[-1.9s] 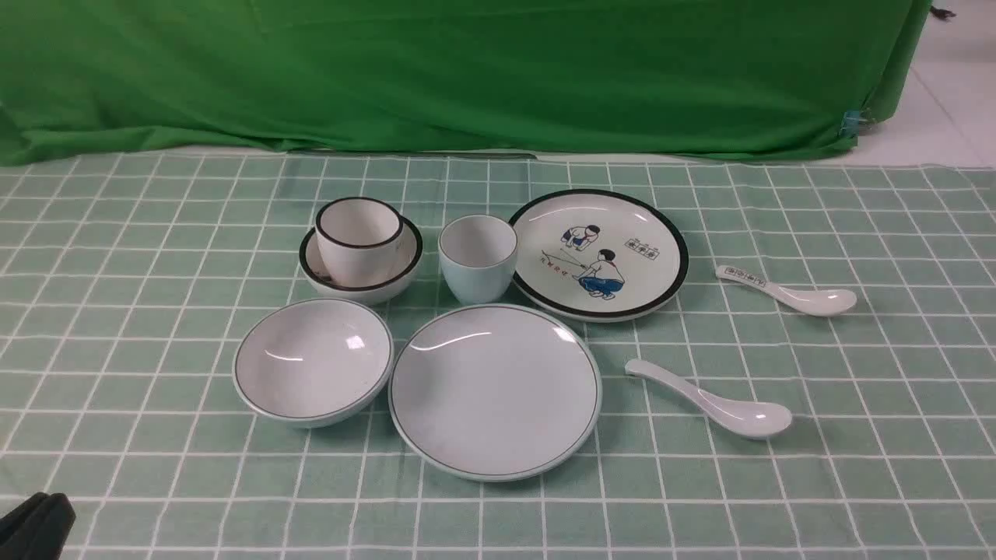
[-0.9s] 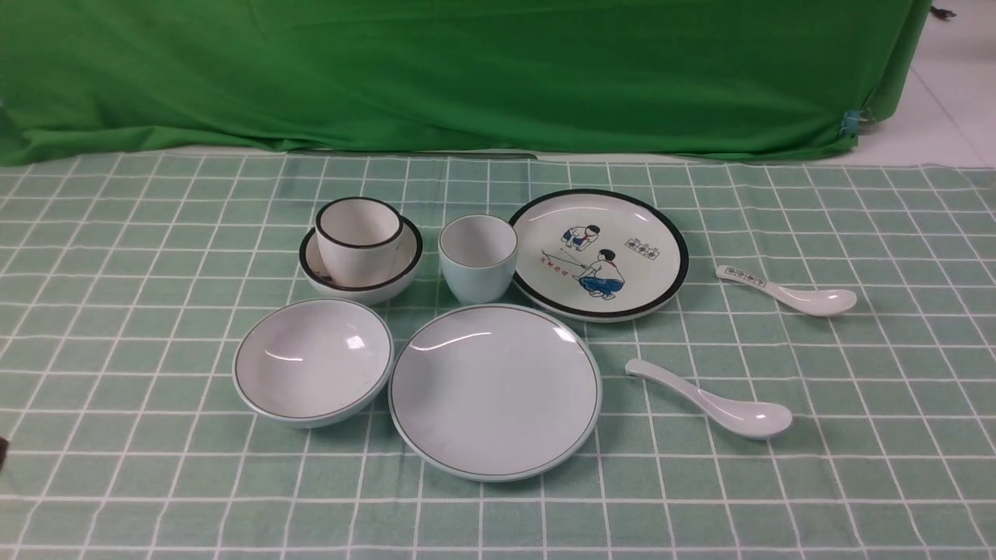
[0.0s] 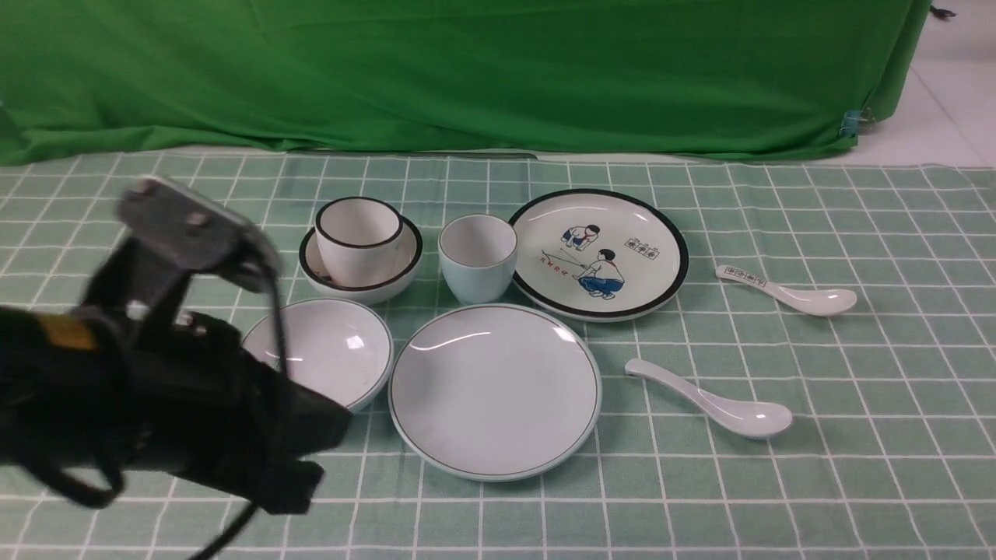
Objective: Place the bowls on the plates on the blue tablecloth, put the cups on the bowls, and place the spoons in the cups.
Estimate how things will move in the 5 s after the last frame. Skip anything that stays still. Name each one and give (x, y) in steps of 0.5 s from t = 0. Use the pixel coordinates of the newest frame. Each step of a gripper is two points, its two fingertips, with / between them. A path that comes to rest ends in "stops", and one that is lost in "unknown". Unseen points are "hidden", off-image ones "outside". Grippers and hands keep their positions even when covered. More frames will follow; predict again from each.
pale blue bowl: (313, 362) (313, 362) (313, 362) (310, 357) (376, 360) (429, 368) (467, 376) (493, 381) stops
pale blue cup: (478, 258) (478, 258) (478, 258) (478, 258) (478, 258) hidden hidden hidden hidden (478, 258) (466, 235)
robot's left gripper: (326, 417)/(328, 418) (354, 396)/(357, 400) (314, 368)/(344, 409) (337, 399)/(350, 425) (380, 430)/(383, 434) (521, 412)/(522, 416) (514, 412)/(523, 444) (510, 357)/(534, 405) (510, 221)/(524, 254) (499, 246)/(509, 279) (491, 257)/(493, 261)

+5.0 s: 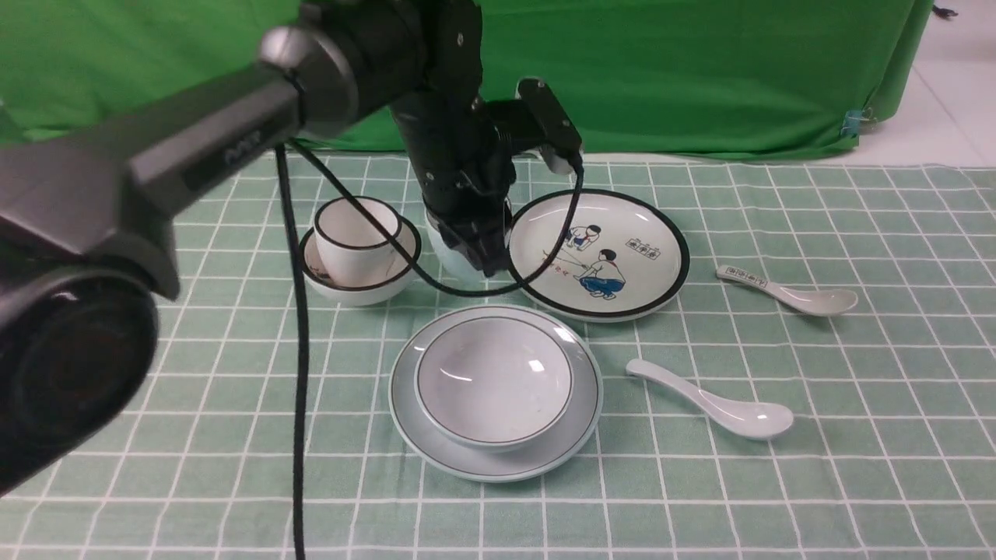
pale blue cup: (465, 233) (465, 333) (481, 348) stops
plain white ceramic spoon: (714, 403) (714, 403) (714, 403) (714, 403) (714, 403) (714, 403) (714, 403) (728, 418) (584, 280) (472, 257) (472, 296)
robot's left gripper: (489, 253)/(491, 257) (493, 353)/(494, 357) (503, 376)/(504, 380) (504, 361)/(521, 400) (413, 323)/(417, 328) (265, 469)/(266, 470) (257, 481)/(259, 483) (256, 511)/(257, 512) (251, 506)/(252, 508) (251, 507)/(252, 509) (249, 524)/(250, 526)
robot's right gripper: outside outside outside outside (741, 468)/(777, 428) (677, 379)/(702, 349) (646, 404)/(667, 378) (665, 397)/(675, 386) (552, 231)/(572, 221) (445, 232)/(464, 220) (443, 276)/(470, 258)

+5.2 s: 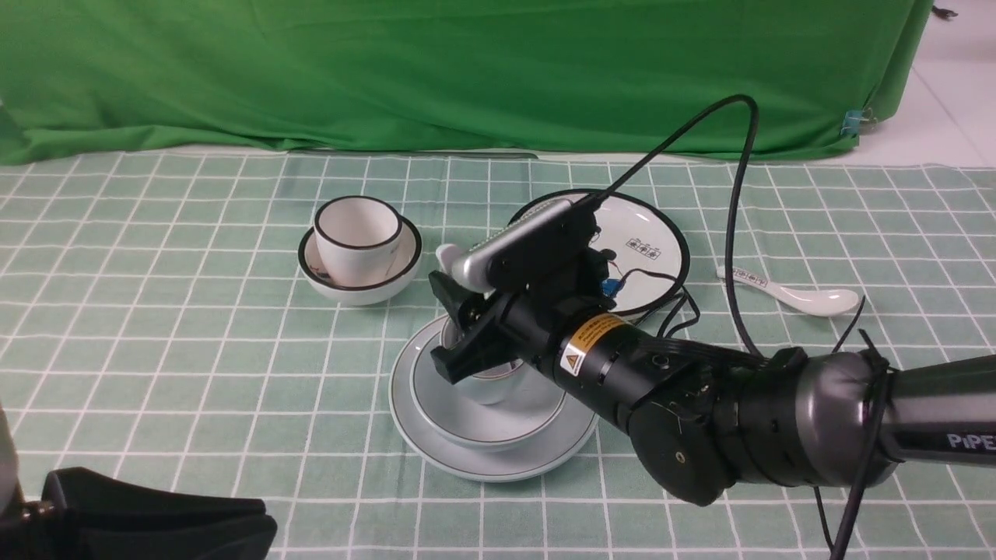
robot's left gripper: (249, 525)/(250, 527) (214, 450)/(215, 452) (170, 456)/(171, 457) (230, 558)/(232, 558) outside outside outside (225, 547)/(227, 549) (2, 448)/(4, 448) (16, 507)/(18, 507) (15, 507)/(17, 507)
robot's right gripper: (436, 277)/(478, 250) (533, 298)/(563, 273) (747, 501)/(750, 497) (778, 486)/(786, 478) outside outside outside stops

